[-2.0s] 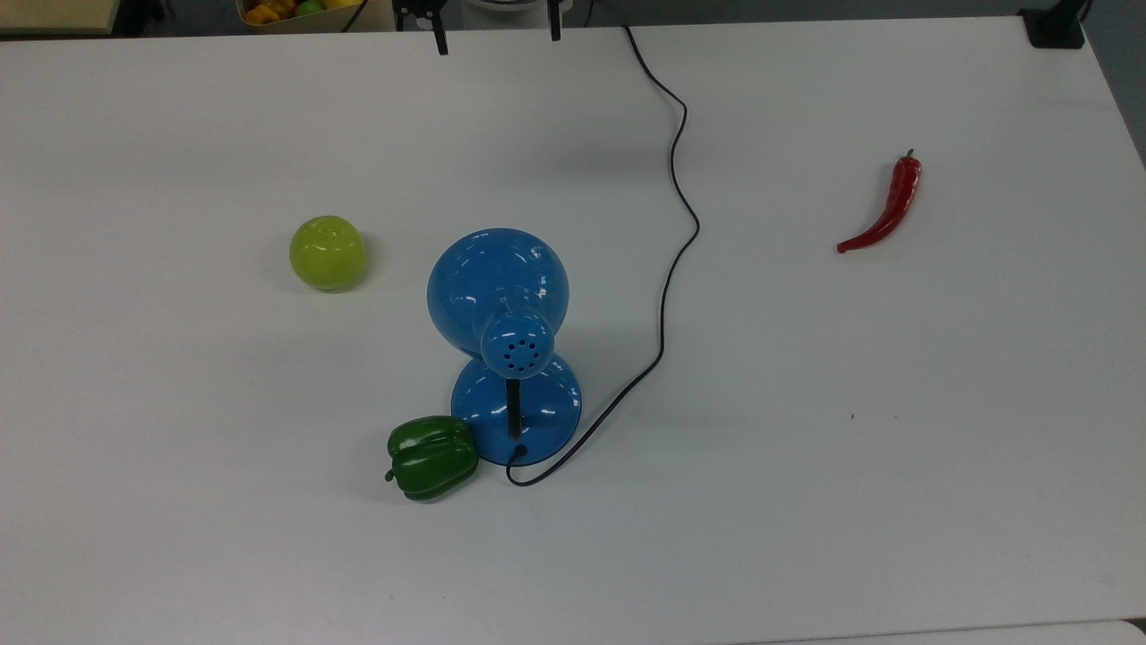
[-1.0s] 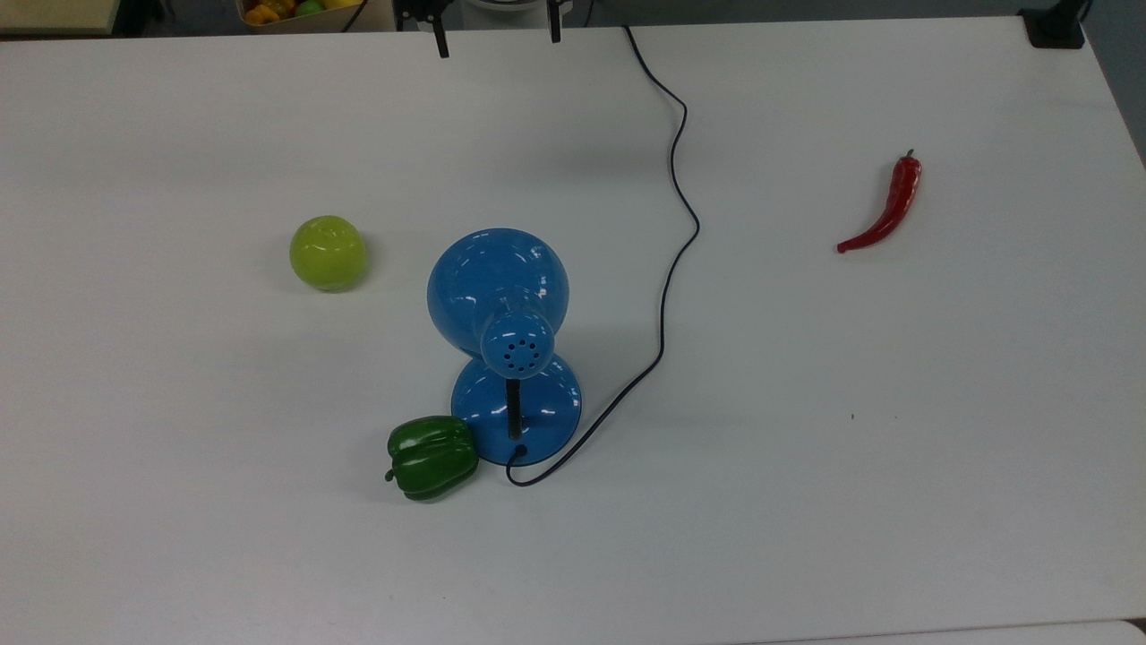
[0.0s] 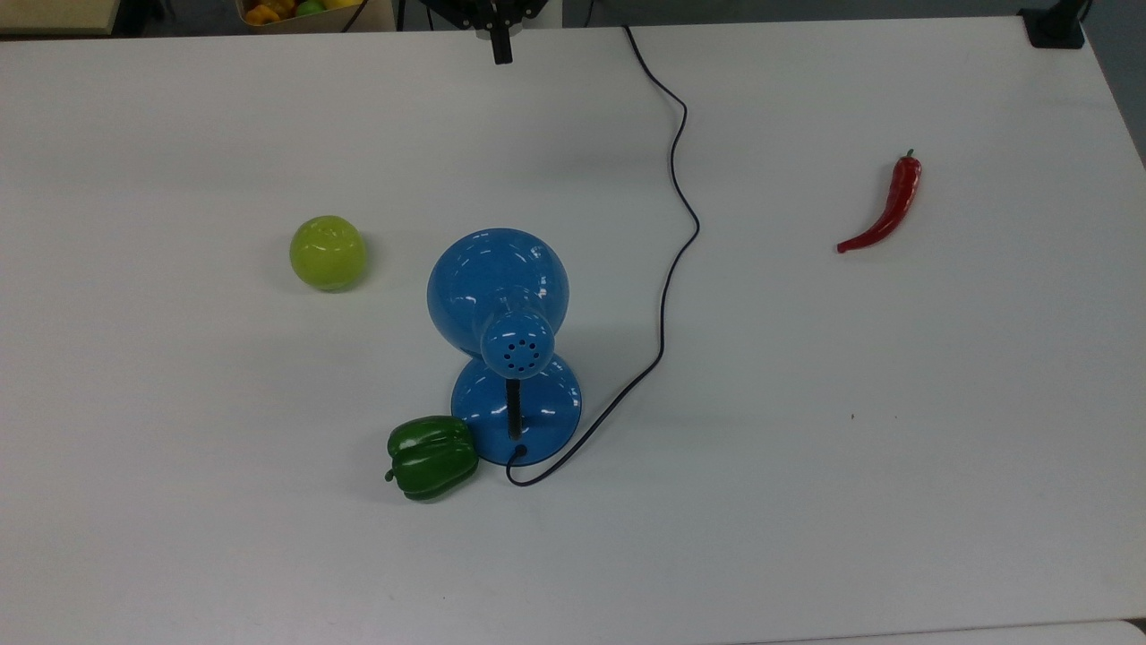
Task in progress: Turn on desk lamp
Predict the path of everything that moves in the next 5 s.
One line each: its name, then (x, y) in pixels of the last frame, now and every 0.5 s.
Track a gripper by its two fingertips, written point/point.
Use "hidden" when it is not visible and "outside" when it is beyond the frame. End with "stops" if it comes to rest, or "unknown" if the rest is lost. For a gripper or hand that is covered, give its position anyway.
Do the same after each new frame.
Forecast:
black robot gripper: (500, 61)/(508, 61) (512, 66)/(521, 66) (522, 83)/(531, 83) (516, 138)/(525, 138) (514, 209)/(523, 209) (511, 268)/(520, 268) (510, 303)/(519, 303) (510, 329)/(519, 329) (503, 348)/(512, 348) (500, 359)/(509, 359) (503, 360)/(512, 360)

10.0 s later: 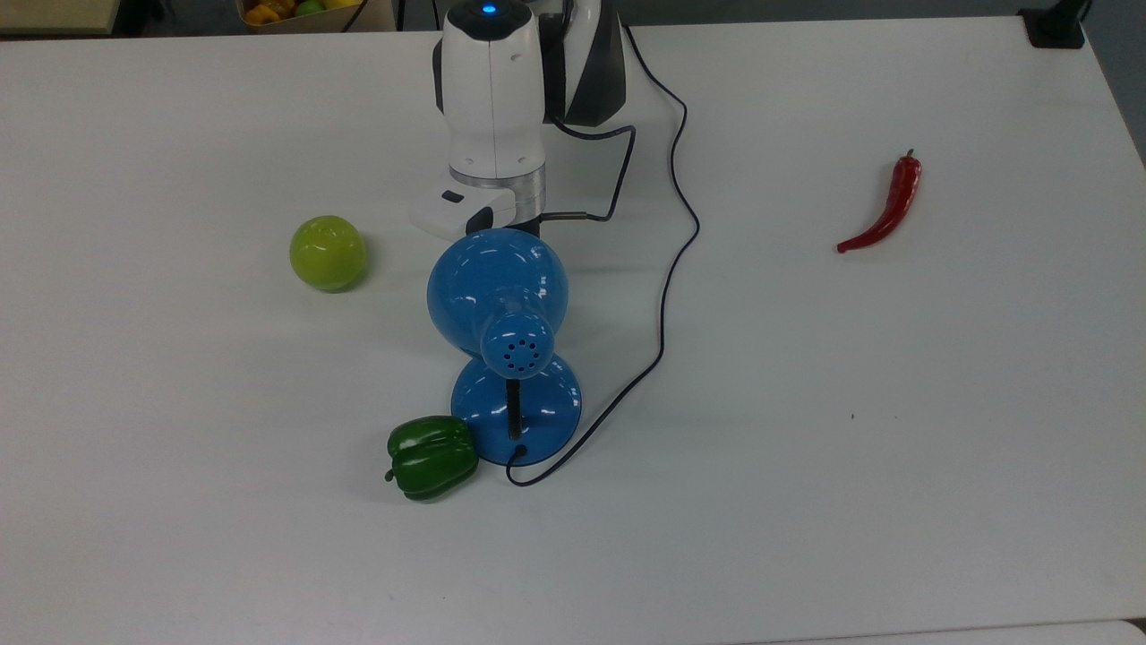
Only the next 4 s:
black robot gripper: (507, 358)/(516, 358) (507, 358)/(516, 358) (507, 362)/(516, 362) (507, 363)/(516, 363) (503, 367)/(513, 367) (499, 341)/(521, 340) (495, 263)/(551, 259) (473, 108)/(569, 110) outside

